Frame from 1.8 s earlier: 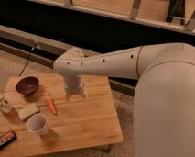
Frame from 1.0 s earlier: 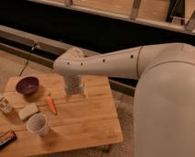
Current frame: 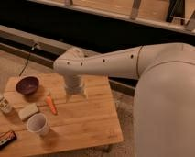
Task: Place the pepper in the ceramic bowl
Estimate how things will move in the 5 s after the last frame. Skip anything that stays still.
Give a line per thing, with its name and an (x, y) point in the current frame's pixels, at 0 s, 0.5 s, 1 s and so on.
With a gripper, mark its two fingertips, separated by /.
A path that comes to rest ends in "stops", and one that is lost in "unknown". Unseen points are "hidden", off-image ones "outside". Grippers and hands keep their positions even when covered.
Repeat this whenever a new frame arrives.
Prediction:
robot's right gripper: (68, 102)/(88, 100) (68, 102)/(88, 100) (68, 102)/(88, 100) (68, 102)/(88, 100) (68, 101)/(87, 99) (49, 101)/(67, 94) (35, 100)/(52, 91) (40, 98)/(55, 89) (42, 101)/(56, 92) (41, 105)/(56, 96) (40, 109)/(55, 99)

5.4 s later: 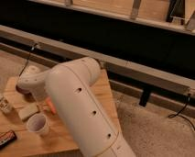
orange pepper: (51, 105) hidden (47, 101) (41, 94) hidden hidden hidden hidden hidden (26, 89) (26, 89)
robot's right gripper: (42, 109)/(56, 99) (46, 103)/(50, 101) (45, 96)/(46, 96) (36, 90)/(37, 89) (31, 86)/(32, 85) (23, 83)/(24, 82) (21, 80)/(22, 80) (23, 83)/(24, 82) (26, 85)/(27, 84) (25, 90)/(32, 83) (22, 94)/(35, 80)

